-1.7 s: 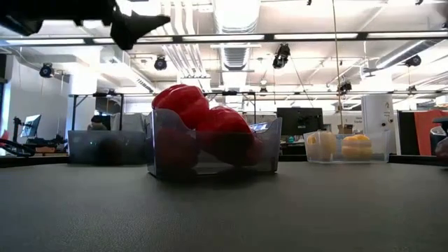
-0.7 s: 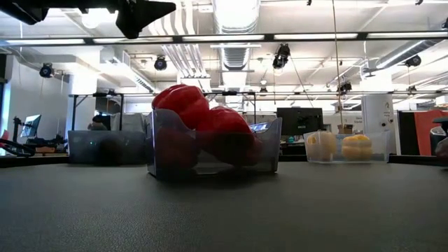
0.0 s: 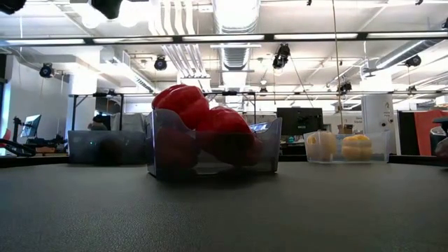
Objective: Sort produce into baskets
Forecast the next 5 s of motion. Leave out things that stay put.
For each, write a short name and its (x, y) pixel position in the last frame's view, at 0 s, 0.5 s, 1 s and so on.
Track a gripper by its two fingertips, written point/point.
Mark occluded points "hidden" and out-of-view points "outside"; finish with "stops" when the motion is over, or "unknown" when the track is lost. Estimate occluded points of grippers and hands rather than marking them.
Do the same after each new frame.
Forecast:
red pomegranate with yellow crown: hidden (272, 97) hidden hidden hidden hidden hidden hidden hidden hidden (131, 118)
left gripper: (150, 0)/(143, 0) (145, 37)/(144, 19) (145, 53)/(149, 30) (147, 56)/(156, 37) (154, 66)/(168, 51) (175, 105)/(197, 98) (189, 133)/(217, 126) (196, 146)/(223, 142) (186, 132)/(208, 128) (152, 113)/(171, 108) (123, 119)/(141, 118)
right gripper: outside (266, 102)/(280, 100) (259, 114)/(272, 112) (247, 133)/(259, 131) (238, 135)/(249, 135) (241, 67)/(247, 76) (266, 78)/(271, 81) (260, 85)/(275, 87) (264, 88)/(274, 89) stops

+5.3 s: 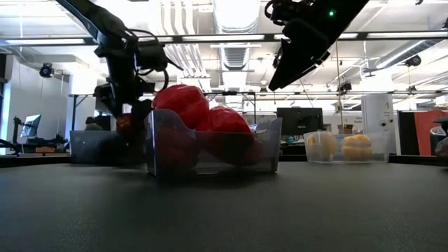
dark red round fruit: (446, 150) (446, 150) (446, 150) (446, 150) hidden hidden hidden (427, 129) hidden hidden hidden
left gripper: (120, 127)/(141, 126) (132, 85)/(141, 81) (143, 44)/(140, 36) (154, 12)/(145, 0) (166, 19)/(170, 0) (177, 16)/(187, 0) (186, 11)/(190, 0) (193, 23)/(194, 1) (190, 53)/(198, 36) (187, 84)/(202, 71) (183, 114)/(206, 106)
right gripper: (269, 88)/(273, 91) (318, 100)/(323, 101) (368, 112)/(373, 111) (412, 125)/(417, 122) (434, 143)/(436, 138) (447, 155)/(447, 148) (444, 151)/(440, 141) (433, 140)/(424, 122) (364, 141)/(362, 130) (296, 142)/(300, 138) (227, 143)/(238, 146)

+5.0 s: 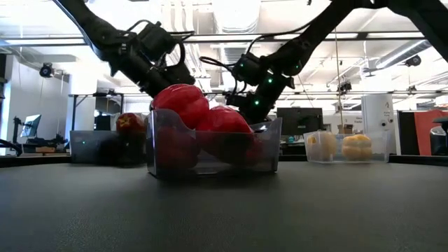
dark red round fruit: hidden hidden (281, 150) (278, 150) hidden hidden hidden hidden hidden hidden (102, 99)
left gripper: (183, 114)/(206, 106) (189, 128)/(214, 120) (195, 143)/(222, 134) (204, 152)/(231, 146) (206, 153)/(233, 147) (206, 153)/(233, 147) (206, 153)/(232, 148) (206, 153)/(231, 148) (206, 149)/(229, 144) (178, 114)/(200, 106) (120, 103)/(141, 98)
right gripper: (227, 143)/(238, 146) (250, 147)/(260, 148) (273, 151)/(283, 149) (274, 146)/(286, 145) (259, 148)/(270, 148) (296, 141)/(302, 139) (271, 142)/(279, 142) (246, 144)/(255, 145) (254, 144)/(263, 146) (269, 120)/(274, 120) (271, 119)/(276, 119)

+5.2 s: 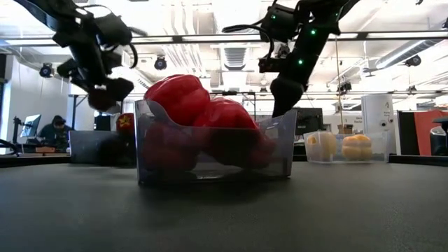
dark red round fruit: (102, 99) (95, 116) (88, 132) stops
left gripper: (94, 102)/(115, 99) (107, 96)/(128, 96) (121, 91)/(140, 92) (142, 54)/(153, 50) (145, 46)/(146, 37) (145, 56)/(137, 41) (129, 60)/(127, 37) (109, 62)/(117, 30) (93, 65)/(109, 25) (94, 75)/(109, 38) (94, 88)/(112, 56)
right gripper: (271, 121)/(275, 122) (265, 120)/(269, 121) (259, 120)/(264, 121) (245, 101)/(251, 106) (265, 77)/(280, 87) (297, 59)/(330, 74) (321, 56)/(350, 78) (343, 56)/(363, 87) (357, 62)/(373, 95) (348, 83)/(372, 102) (348, 87)/(373, 106)

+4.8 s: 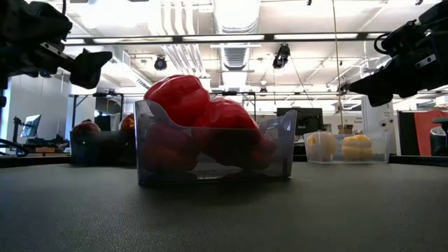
right gripper: (348, 87)/(373, 106) (348, 87)/(373, 106) (348, 87)/(373, 106) (348, 87)/(373, 106) (349, 76)/(373, 100) (357, 58)/(374, 91) (366, 42)/(375, 82) (371, 37)/(377, 81) stops

